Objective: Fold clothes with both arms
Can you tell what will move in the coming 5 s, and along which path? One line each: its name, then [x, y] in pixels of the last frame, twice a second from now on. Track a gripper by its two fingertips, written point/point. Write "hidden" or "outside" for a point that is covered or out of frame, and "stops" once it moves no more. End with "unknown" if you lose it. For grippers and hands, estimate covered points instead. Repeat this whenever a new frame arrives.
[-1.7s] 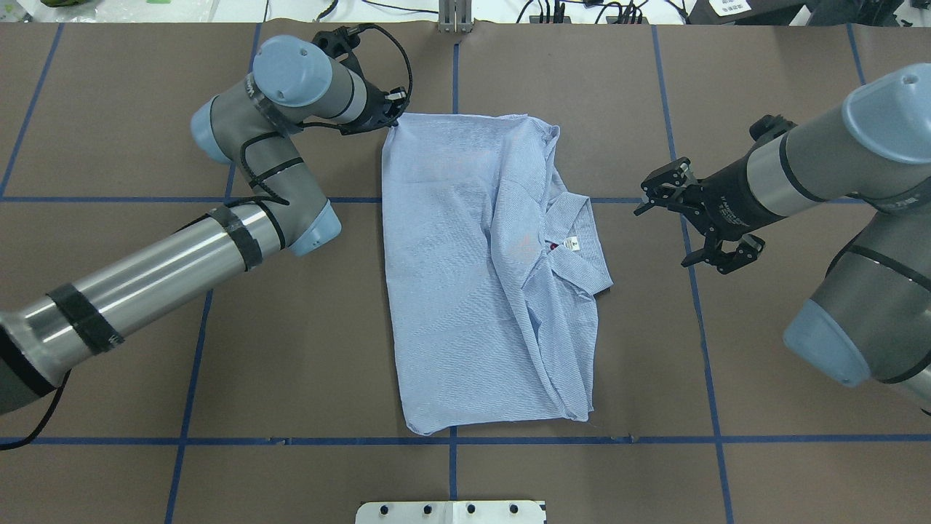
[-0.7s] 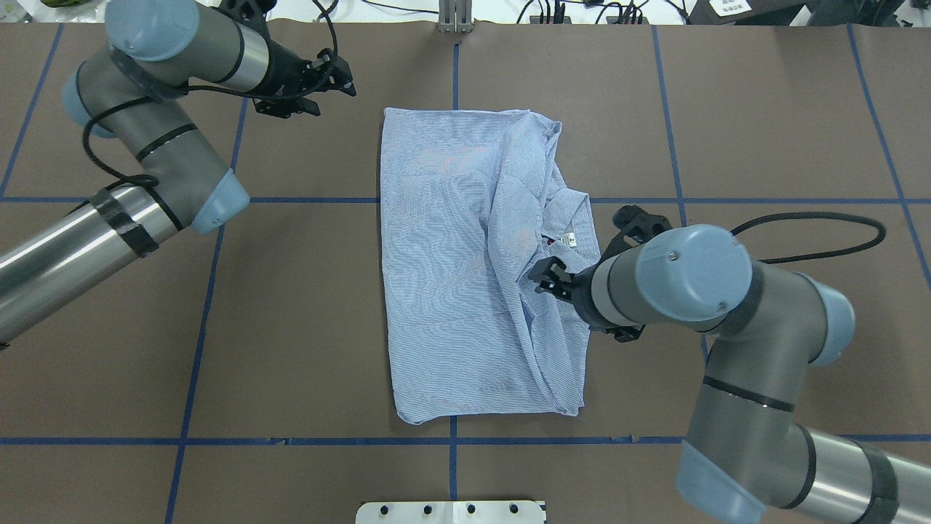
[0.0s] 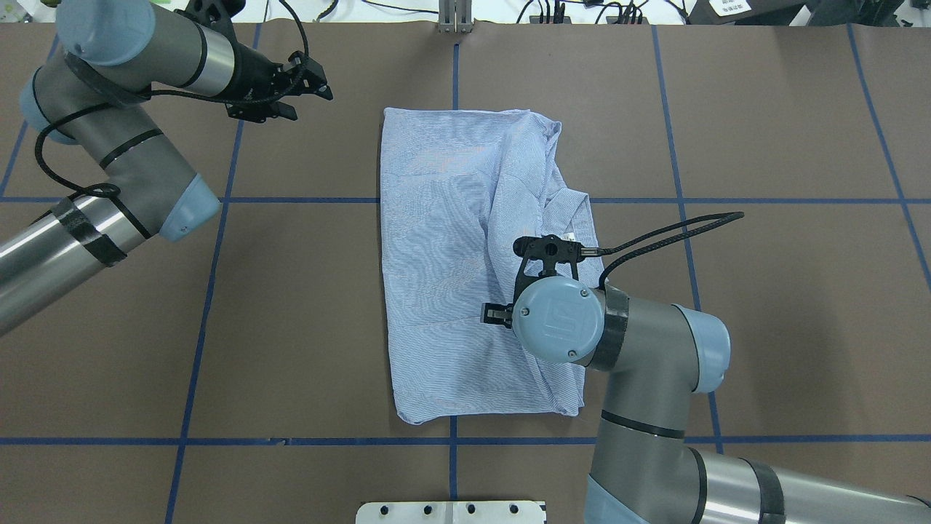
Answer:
robot's right gripper: [505, 315]/[561, 322] [531, 308]/[585, 306] [595, 311]/[651, 306] [636, 323]/[696, 319] [567, 326]/[621, 351] [537, 360]/[578, 403] [543, 366]/[579, 408] [549, 368]/[578, 401] [553, 376]/[571, 397] [559, 386]/[560, 387] [556, 384]/[557, 386]

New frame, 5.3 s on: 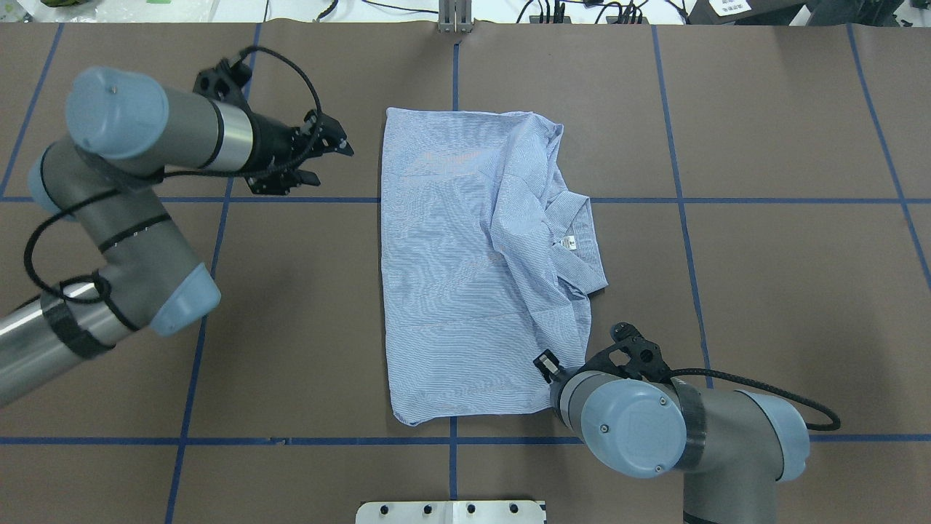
light blue striped shirt: [484, 265] [484, 265] [484, 265] [484, 265] [484, 265] [483, 299] [483, 287] [482, 261] [481, 248] [479, 237] [477, 225]
robot's left gripper: [319, 181]/[350, 154] [362, 332]/[392, 303] [380, 397]/[409, 370] [393, 404]/[414, 385] [409, 395]/[409, 394] [391, 399]/[391, 399] [383, 348]/[383, 347] [386, 230]/[386, 230] [380, 180]/[380, 179] [382, 146]/[383, 146] [332, 115]/[364, 88]
robot's right gripper: [557, 384]/[558, 385] [559, 384]/[560, 385] [559, 384]/[559, 386] [559, 384]/[560, 385] [558, 384]/[560, 385] [568, 406]/[569, 408] [590, 359]/[591, 361] [578, 245]/[579, 246] [542, 177]/[543, 178] [535, 158]/[540, 162] [553, 102]/[585, 123]

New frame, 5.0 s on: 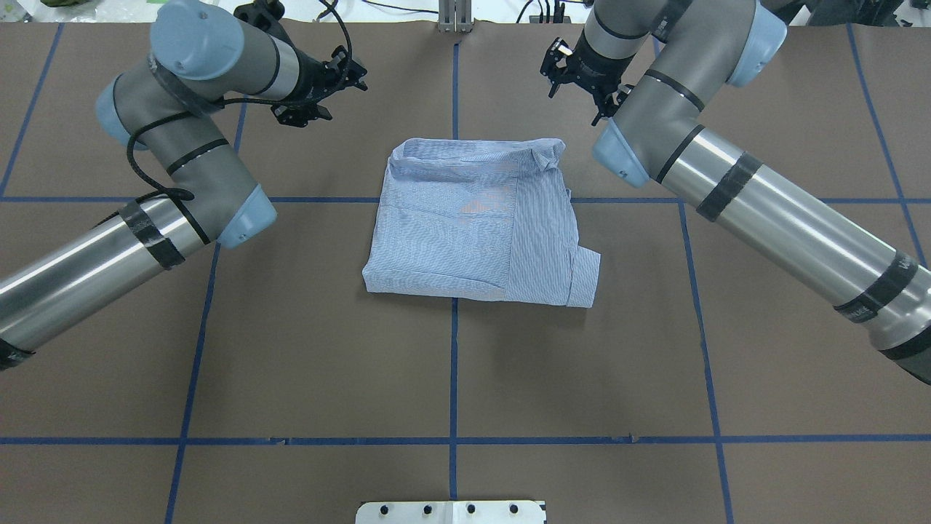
robot's left gripper: [330, 113]/[362, 87] [254, 94]/[290, 77] [90, 75]/[130, 79] outside outside outside outside outside stops
robot's right gripper: [555, 99]/[590, 122] [625, 71]/[674, 92] [730, 58]/[782, 72] [858, 79]/[913, 82] [911, 135]/outside [921, 153]/outside [929, 169]/outside outside outside outside [930, 190]/outside

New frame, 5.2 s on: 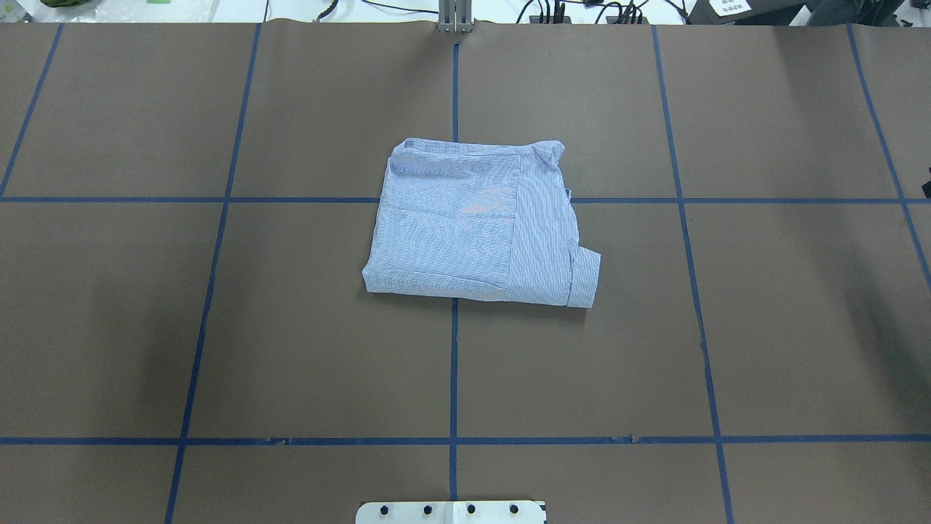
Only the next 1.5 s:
robot's right gripper: [929, 193]/outside [906, 205]/outside [900, 203]/outside [898, 202]/outside

